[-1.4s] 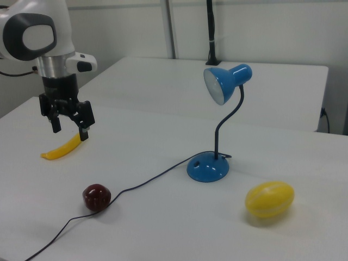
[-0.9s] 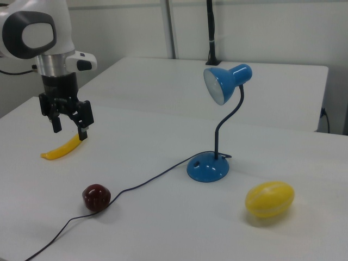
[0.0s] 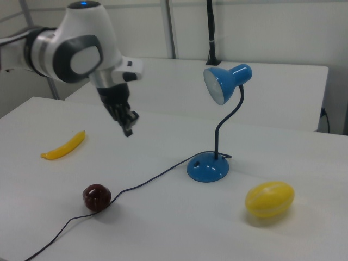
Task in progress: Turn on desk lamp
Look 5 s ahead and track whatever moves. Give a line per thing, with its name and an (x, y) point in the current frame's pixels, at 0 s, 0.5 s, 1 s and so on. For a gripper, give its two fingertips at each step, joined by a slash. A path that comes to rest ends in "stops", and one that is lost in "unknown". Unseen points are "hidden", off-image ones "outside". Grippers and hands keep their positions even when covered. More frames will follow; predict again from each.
gripper: (131, 134)/(131, 134) (169, 147)/(169, 147) (195, 157)/(195, 156) (205, 164)/(205, 164) (206, 166)/(206, 165) (201, 160)/(201, 160) (198, 160)/(198, 160) (201, 161)/(201, 160) (202, 161)/(202, 161) stops

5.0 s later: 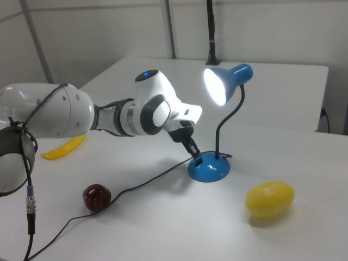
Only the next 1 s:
gripper: (204, 162)/(203, 161) (202, 151)/(202, 150) (157, 144)/(157, 144)

